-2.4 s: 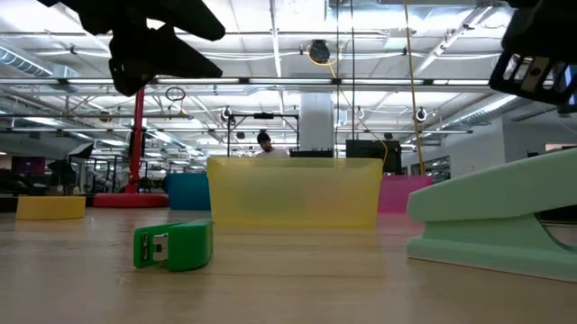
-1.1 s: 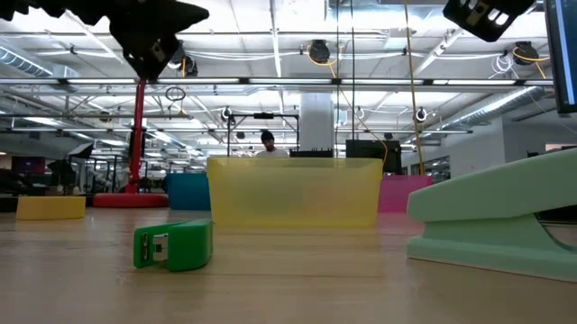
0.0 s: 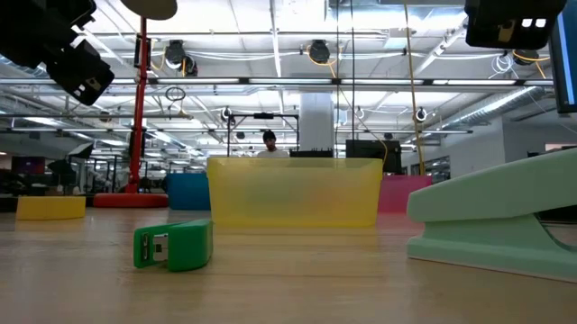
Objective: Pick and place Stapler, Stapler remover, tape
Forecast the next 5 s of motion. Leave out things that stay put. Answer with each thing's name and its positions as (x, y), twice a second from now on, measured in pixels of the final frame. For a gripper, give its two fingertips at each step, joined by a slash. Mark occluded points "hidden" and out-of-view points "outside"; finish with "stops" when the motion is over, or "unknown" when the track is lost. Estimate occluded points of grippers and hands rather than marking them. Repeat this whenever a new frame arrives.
robot's left gripper: (106, 64)/(76, 36) (101, 65)/(69, 36) (97, 63)/(63, 33) (95, 70)/(61, 41) (94, 70)/(61, 40) (95, 70)/(62, 40) (95, 71)/(61, 42) (93, 75)/(60, 47) (93, 75)/(60, 47) (93, 75)/(60, 47) (97, 76)/(65, 49)
robot's right gripper: outside/(486, 23) outside outside outside outside outside outside (570, 50)/outside (564, 102)/outside (518, 143)/(534, 188) (470, 128)/(485, 177)

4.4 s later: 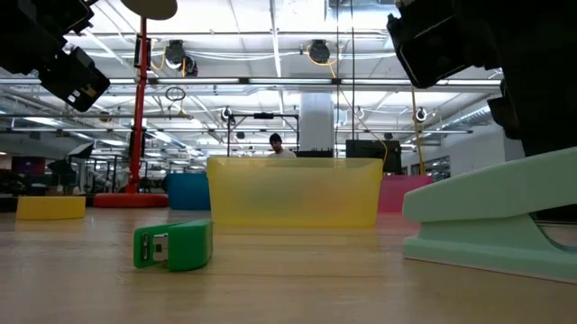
mint green stapler: (512, 216) (512, 216) (518, 218) (520, 217) (522, 218) (525, 214) (508, 180) (442, 126) (352, 94) (299, 78) (312, 89)
robot's left gripper: (93, 75)/(60, 47) (95, 75)/(62, 47) (98, 75)/(66, 48) (98, 75)/(66, 48) (98, 75)/(66, 48) (98, 75)/(66, 48) (108, 63)/(81, 33) outside (154, 4)/outside (211, 16)/outside (244, 32)/(251, 15)
robot's right gripper: (526, 135)/(543, 184) (486, 135)/(501, 182) (502, 204)/(511, 242) (509, 218)/(514, 251) (500, 204)/(498, 243) (540, 237)/(520, 256) (488, 216)/(482, 228) (386, 104)/(390, 124) (291, 61)/(296, 74) (282, 75)/(284, 80) (300, 92)/(299, 95)

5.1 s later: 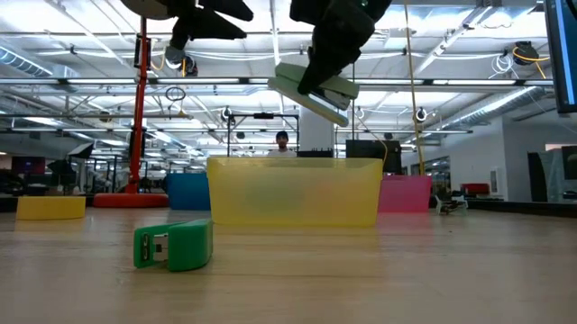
mint green stapler: (315, 92) (315, 91) (313, 89) (312, 90) (311, 91) (314, 92) (319, 92) (316, 88) (312, 86) (306, 95) (281, 106)
robot's left gripper: (247, 35)/(255, 18) (274, 44)/(282, 29) (277, 57)/(283, 44) (284, 67)/(289, 56) (287, 69)/(294, 53) (295, 74)/(300, 57) (297, 90)/(301, 79) (303, 83)/(306, 73) (302, 81)/(304, 73) (298, 86)/(299, 79) (270, 91)/(271, 86)
robot's right gripper: (301, 93)/(300, 95) (301, 91)/(300, 95) (298, 89)/(298, 93) (298, 93)/(298, 96) (298, 93)/(298, 97) (296, 92)/(296, 95) (302, 96)/(302, 100) (296, 89)/(297, 94) (294, 85)/(294, 92) (293, 83)/(293, 93) (292, 79)/(294, 93)

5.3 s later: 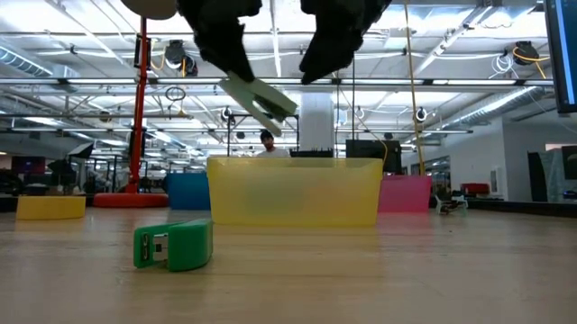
mint green stapler: (259, 101) (274, 109) (258, 144) hidden hidden hidden hidden hidden hidden hidden hidden
robot's left gripper: (251, 85)/(254, 83) (265, 94)/(270, 93) (250, 133)/(255, 131) (255, 164)/(260, 163) (255, 177)/(261, 177) (251, 173)/(261, 173) (246, 109)/(253, 103) (228, 94)/(235, 78) (230, 75)/(236, 54) (227, 65)/(232, 42) (145, 114)/(156, 97)
robot's right gripper: (301, 71)/(305, 82) (343, 75)/(343, 84) (366, 72)/(366, 82) (370, 71)/(372, 81) (370, 70)/(372, 81) (369, 70)/(371, 80) (371, 62)/(373, 73) (394, 41)/(394, 55) (409, 41)/(408, 56) (423, 58)/(422, 74) (437, 60)/(435, 77)

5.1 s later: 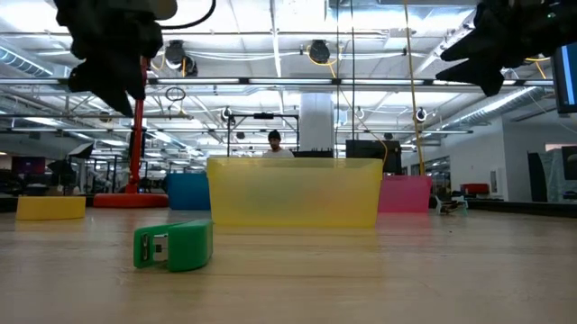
yellow tape roll: (51, 208) (51, 208) (51, 208) (51, 208) (51, 208) (51, 208) (37, 205) (130, 110) (182, 63) (217, 33) (252, 4)
robot's left gripper: (134, 118)/(145, 103) (114, 124)/(122, 111) (98, 127)/(105, 114) (65, 147)/(79, 144) (47, 174)/(64, 171) (31, 204)/(49, 201) (25, 218)/(33, 218) (106, 158)/(108, 155) (233, 23)/(233, 18) (258, 22)/(258, 17) (260, 15)/(260, 9)
robot's right gripper: (439, 60)/(437, 77) (447, 46)/(443, 64) (447, 52)/(444, 69) (447, 52)/(444, 69) (447, 50)/(444, 67) (446, 47)/(443, 65) (445, 44)/(442, 63) (437, 22)/(434, 46) outside/(374, 18) outside outside

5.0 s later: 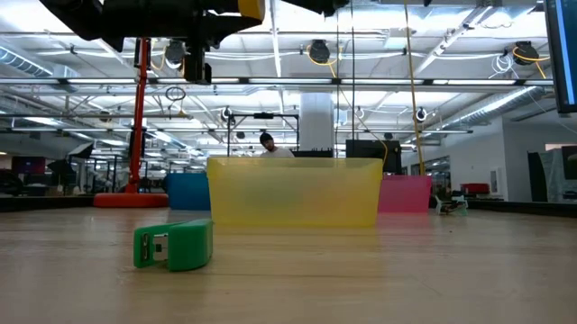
yellow tape roll: (252, 4) (251, 4) (251, 4) (250, 5) (249, 1) (250, 3) (252, 2) (258, 1) (275, 15) (311, 70) (348, 125)
robot's left gripper: (260, 15)/(260, 9) (259, 14)/(259, 9) (260, 17)/(260, 11) (259, 21)/(259, 16) (258, 26)/(259, 21) (258, 24)/(259, 18) (257, 8)/(257, 2) (268, 10)/(268, 4) (276, 27)/(276, 13) (270, 59)/(271, 33) (270, 81)/(274, 57)
robot's right gripper: outside outside outside outside outside outside outside/(261, 4) outside outside (290, 39)/(291, 39) (344, 129)/(345, 128)

